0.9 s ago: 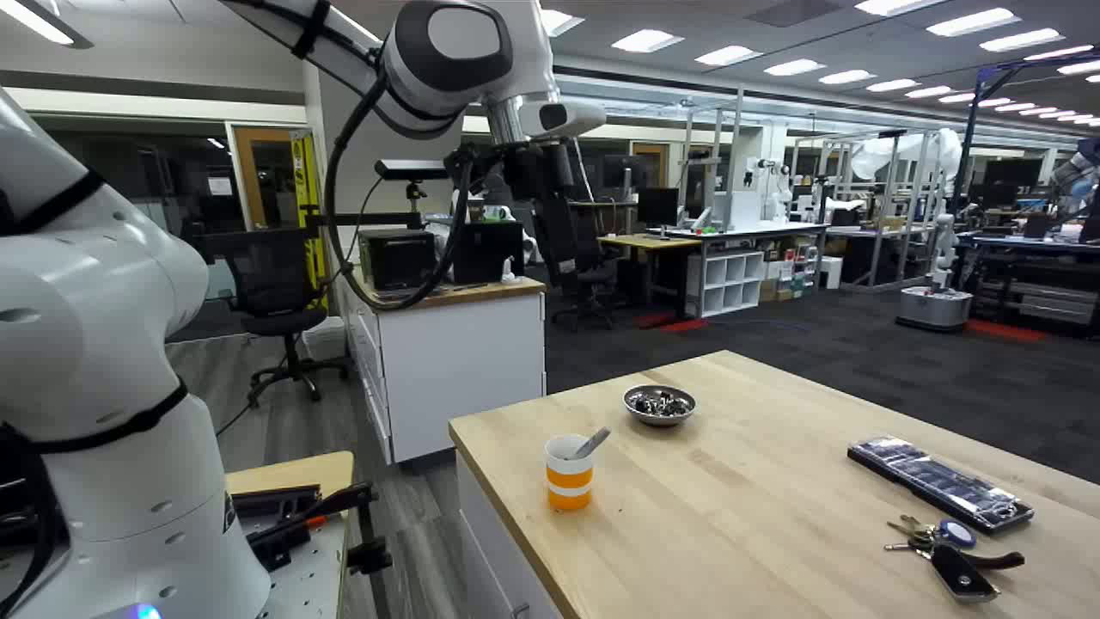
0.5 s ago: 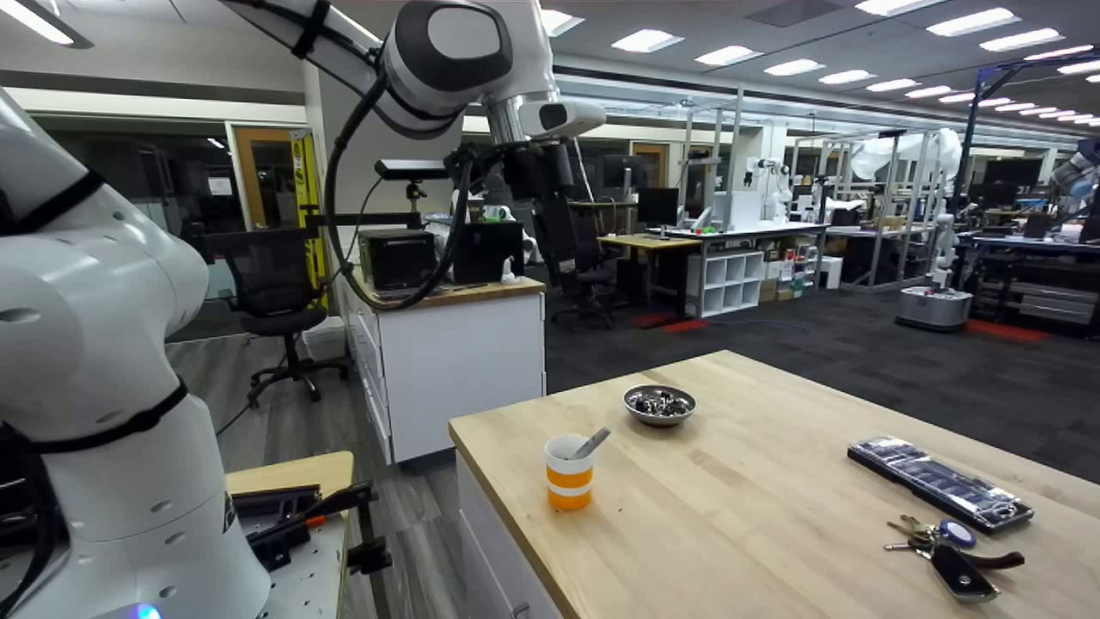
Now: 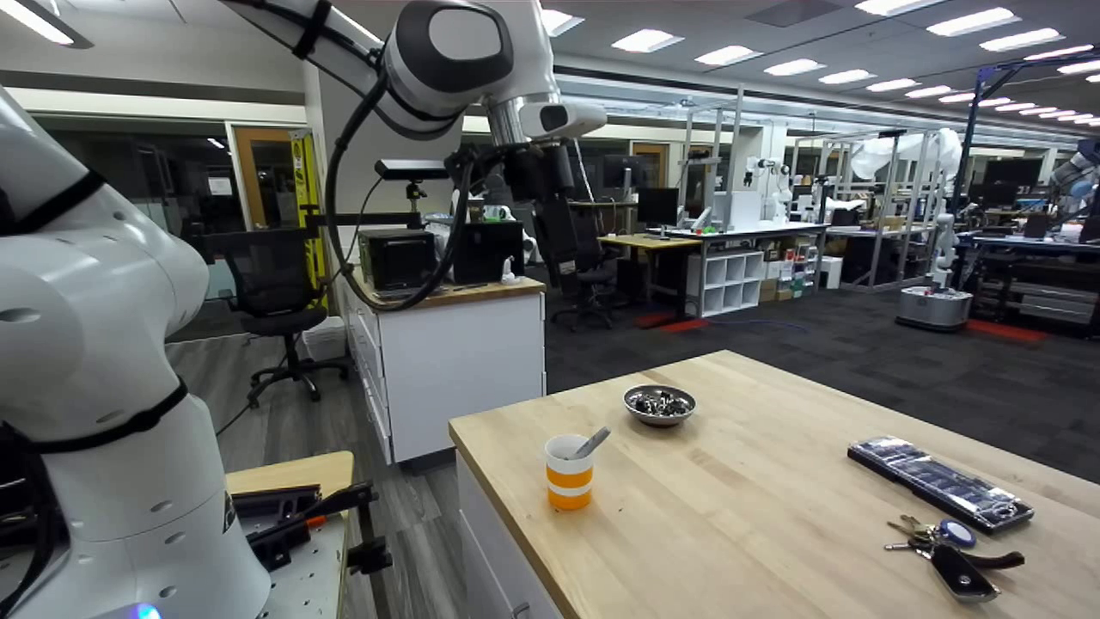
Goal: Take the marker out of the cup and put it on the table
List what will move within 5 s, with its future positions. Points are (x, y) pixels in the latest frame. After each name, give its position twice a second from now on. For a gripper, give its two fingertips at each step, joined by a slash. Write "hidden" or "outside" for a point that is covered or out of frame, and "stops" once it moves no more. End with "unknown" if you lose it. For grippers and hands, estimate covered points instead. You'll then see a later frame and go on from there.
gripper: (573, 292)/(562, 286) (586, 316)/(570, 306) (617, 348)/(592, 332) (621, 376)/(594, 353) (609, 394)/(582, 366) (604, 406)/(576, 376) (604, 406)/(575, 376) (610, 421)/(580, 391) (617, 442)/(587, 409) (616, 457)/(586, 423) (609, 459)/(588, 434)

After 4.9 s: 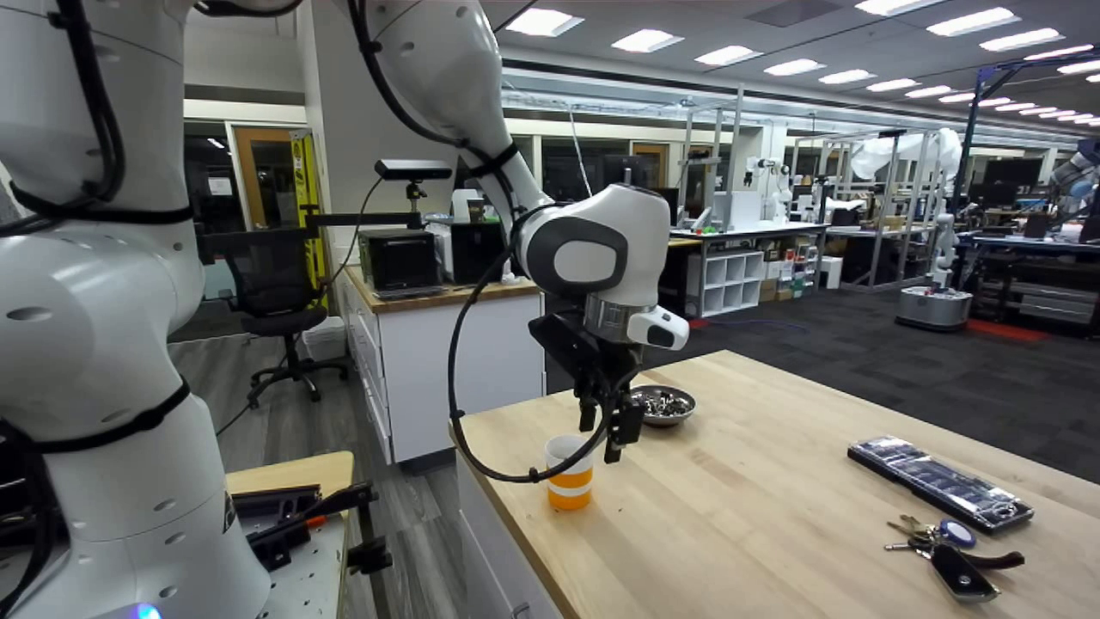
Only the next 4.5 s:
grey marker with green cap: (579, 457) (579, 462) (581, 459) (585, 452) (600, 435) (632, 426) (643, 476) (650, 510) stops
gripper: (612, 460)/(587, 431) (603, 454)/(593, 442) (600, 450)/(595, 444) (605, 439)/(600, 433) (621, 419)/(615, 413) (661, 403)/(654, 397) (681, 452)/(674, 445) (684, 513)/(671, 498) (713, 522)/(680, 486) (725, 516)/(684, 475)

